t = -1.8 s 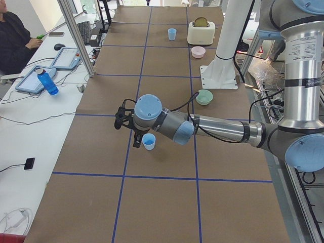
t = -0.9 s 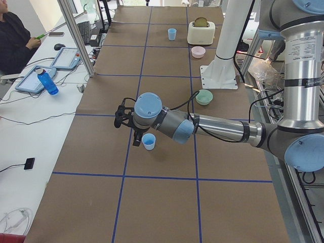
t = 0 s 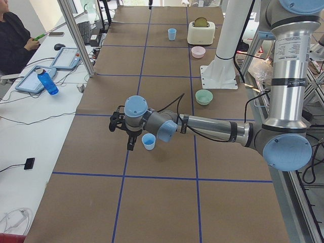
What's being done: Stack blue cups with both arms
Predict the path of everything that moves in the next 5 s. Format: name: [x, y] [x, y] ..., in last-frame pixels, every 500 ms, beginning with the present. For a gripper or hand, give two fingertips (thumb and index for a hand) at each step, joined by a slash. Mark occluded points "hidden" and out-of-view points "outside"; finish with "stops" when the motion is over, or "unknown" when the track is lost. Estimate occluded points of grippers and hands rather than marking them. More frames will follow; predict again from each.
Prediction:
person's hand: [36, 40]/[39, 43] [46, 38]/[50, 40] [55, 37]/[60, 38] [56, 35]/[61, 36] [54, 34]/[60, 35] stops
robot's left gripper: [132, 147]/[136, 131] [134, 146]/[138, 131] [137, 146]/[141, 133] [137, 151]/[142, 137] [137, 150]/[141, 136] [138, 150]/[142, 136] [143, 153]/[147, 140] [145, 154]/[150, 140] [146, 152]/[150, 141] [146, 151]/[149, 143] [147, 147]/[148, 145]
robot's right gripper: [150, 10]/[150, 7] [152, 10]/[151, 7] [152, 10]/[151, 7] [153, 10]/[152, 7] [158, 15]/[158, 12] [161, 17]/[160, 14] stops

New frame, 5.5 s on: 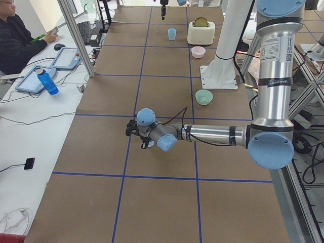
light blue cup: [148, 139] [147, 121] [146, 102] [144, 83] [146, 78] [148, 75] [150, 72] [150, 72] [151, 71] [153, 71] [156, 70]
light blue cup: [172, 34] [172, 34] [172, 34] [172, 34] [172, 34] [172, 34] [172, 35] [171, 35] [170, 35] [162, 35] [154, 34]
robot's left gripper: [147, 143]/[147, 143] [144, 122]/[144, 122] [139, 100]/[139, 100] [143, 85]/[143, 85] [148, 79]/[148, 79] [149, 76]/[149, 76] [150, 76]/[150, 75] [150, 76]/[150, 75] [151, 75]/[151, 75] [154, 73]/[154, 73] [156, 72]/[156, 71]
robot's right gripper: [163, 21]/[162, 18] [167, 25]/[166, 22] [169, 30]/[168, 26] [170, 31]/[169, 27] [172, 30]/[171, 27] [172, 31]/[171, 28] [172, 32]/[171, 29] [171, 32]/[170, 31] [170, 32]/[170, 32] [164, 33]/[164, 33] [154, 32]/[154, 32]

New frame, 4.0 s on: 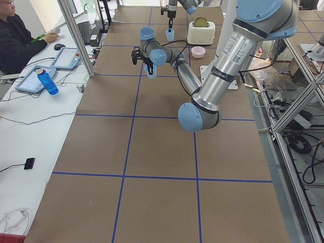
light blue cup: [151, 71] [153, 71] [156, 70] [157, 70] [159, 70] [160, 71] stops
light blue cup: [170, 35] [162, 35] [155, 34] [150, 34] [149, 33] [149, 33] [148, 32] [148, 32] [147, 32] [145, 32] [146, 37]
robot's left gripper: [151, 75]/[151, 75] [154, 73]/[154, 73] [156, 72]/[156, 71] [159, 73]/[159, 73] [161, 74]/[161, 73] [161, 74]/[161, 74] [161, 75]/[161, 74] [162, 75]/[161, 72] [161, 75]/[161, 66] [155, 73]/[155, 63] [141, 84]/[142, 72]
robot's right gripper: [170, 32]/[170, 32] [165, 33]/[165, 33] [154, 32]/[154, 32] [150, 31]/[150, 31] [149, 30]/[149, 30] [149, 30]/[149, 30] [149, 30]/[149, 30] [148, 29]/[148, 29] [148, 29]/[148, 29] [146, 29]/[146, 28] [146, 34]/[146, 34]

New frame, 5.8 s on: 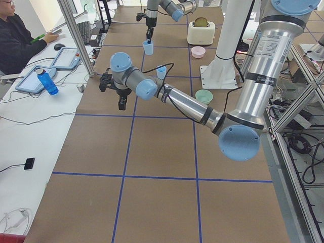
light blue cup: [148, 48] [152, 53] [155, 56] [158, 60] [160, 61] stops
robot's left gripper: [123, 109]/[127, 95] [121, 118]/[125, 102] [122, 120]/[126, 105] stops
robot's right gripper: [149, 45]/[149, 45] [153, 49]/[153, 49] [156, 53]/[156, 53] [158, 56]/[158, 56] [160, 58]/[160, 58] stops

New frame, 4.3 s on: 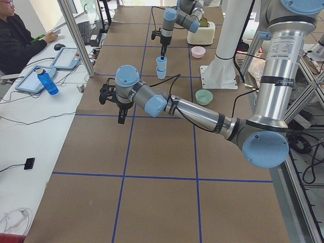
light blue cup: [161, 63] [161, 63] [161, 63] [161, 64] [161, 68] [161, 71] stops
robot's left gripper: [122, 121]/[126, 105] [122, 121]/[126, 105] [122, 121]/[126, 105] [122, 120]/[126, 105] [122, 121]/[126, 105] [122, 121]/[126, 106] [125, 126]/[129, 110] [128, 130]/[132, 114] [127, 144]/[132, 126] [131, 154]/[136, 136] [136, 160]/[140, 142]
robot's right gripper: [162, 60]/[162, 60] [162, 60]/[162, 60] [161, 60]/[161, 60] [161, 60]/[161, 60] [160, 61]/[161, 58] [156, 57]/[157, 51] [144, 36]/[144, 31] [142, 17]/[141, 12] [147, 9]/[146, 5] [151, 6]/[150, 2] [150, 6]/[149, 1]

